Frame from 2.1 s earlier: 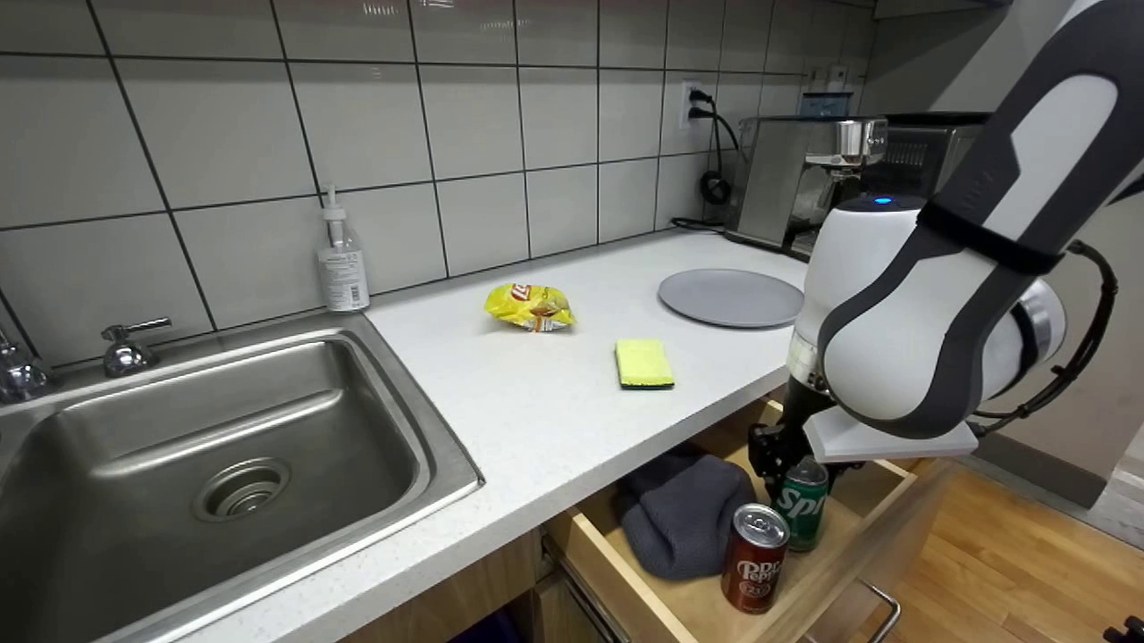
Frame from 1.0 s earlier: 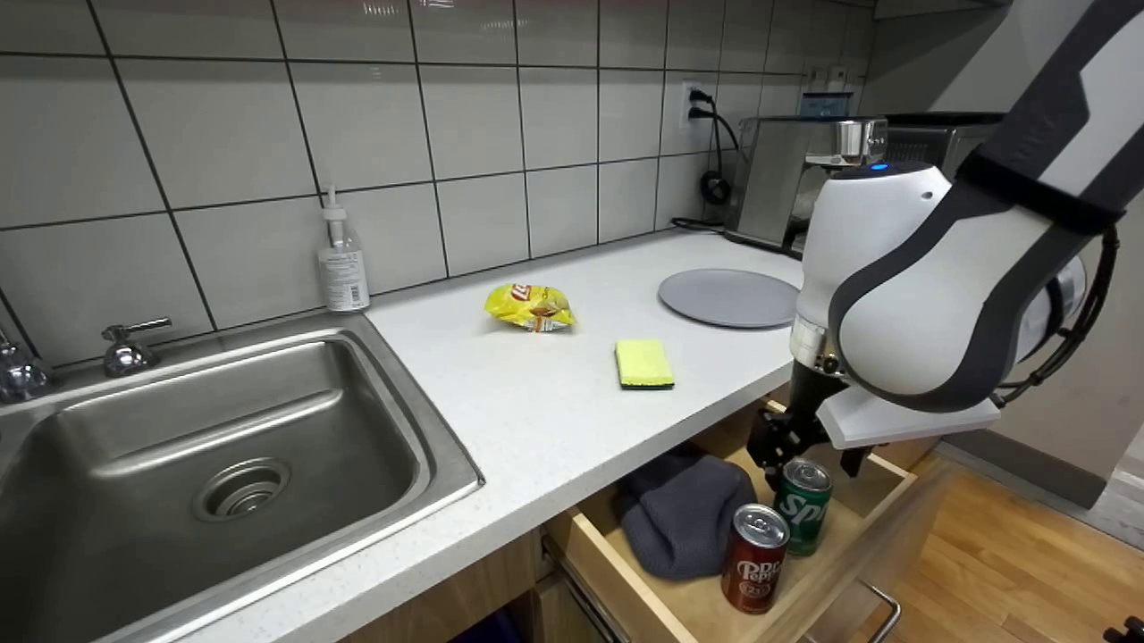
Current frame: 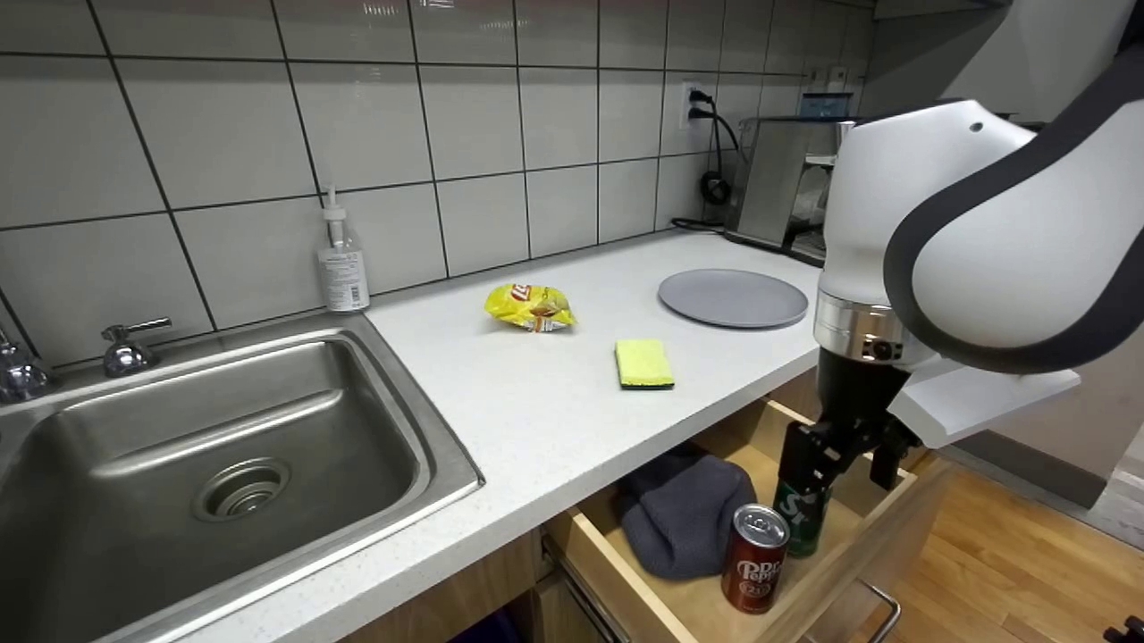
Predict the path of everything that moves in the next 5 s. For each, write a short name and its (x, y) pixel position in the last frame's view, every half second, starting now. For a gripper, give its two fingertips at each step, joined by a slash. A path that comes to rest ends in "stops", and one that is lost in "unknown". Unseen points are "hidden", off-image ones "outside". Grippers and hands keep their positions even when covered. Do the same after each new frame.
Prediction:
wooden drawer: (754, 548) (754, 548) (754, 548) (754, 548) (752, 547) (739, 541) (726, 536) (717, 532) (715, 530) stops
green Sprite can: (801, 505) (801, 505) (801, 505) (801, 505) (797, 504) (781, 493) (764, 482) (751, 474) (747, 471) (746, 469) (739, 465)
red Dr Pepper can: (754, 557) (754, 557) (754, 557) (754, 557) (752, 555) (734, 541) (717, 527) (704, 516) (700, 513) (697, 511) (690, 505)
dark grey cloth: (683, 511) (683, 511) (683, 511) (683, 511) (680, 508) (668, 498) (654, 487) (642, 479) (638, 477) (637, 475) (630, 470)
gripper: (875, 483)/(813, 516) (895, 526)/(844, 568) (923, 552)/(878, 599) (921, 570)/(877, 621) (898, 574)/(852, 626) (870, 552)/(822, 605) (854, 534)/(800, 578) (848, 509)/(793, 547) (840, 503)/(789, 543) (833, 499)/(788, 542) (820, 489)/(777, 534)

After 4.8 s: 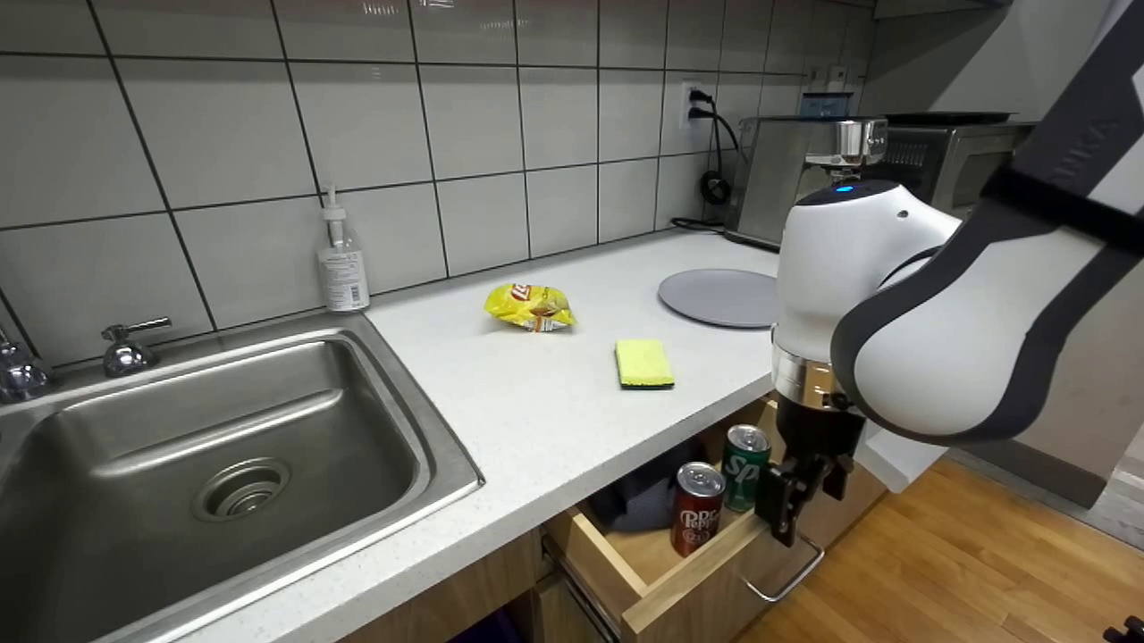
wooden drawer: (711, 529) (702, 525) (692, 521) (683, 518) stops
green Sprite can: (744, 468) (731, 459) (720, 450) hidden hidden hidden hidden (703, 436) stops
red Dr Pepper can: (695, 509) (683, 499) (671, 490) (661, 480) (654, 473) stops
dark grey cloth: (635, 473) (624, 466) (613, 458) hidden hidden hidden hidden hidden hidden hidden hidden
gripper: (828, 495)/(785, 539) (809, 482)/(767, 526) (793, 472)/(750, 513) (775, 460)/(732, 499) (761, 448)/(718, 485) (763, 447)/(720, 482) (765, 441)/(718, 472) (767, 405)/(717, 434) (763, 366)/(711, 392) stops

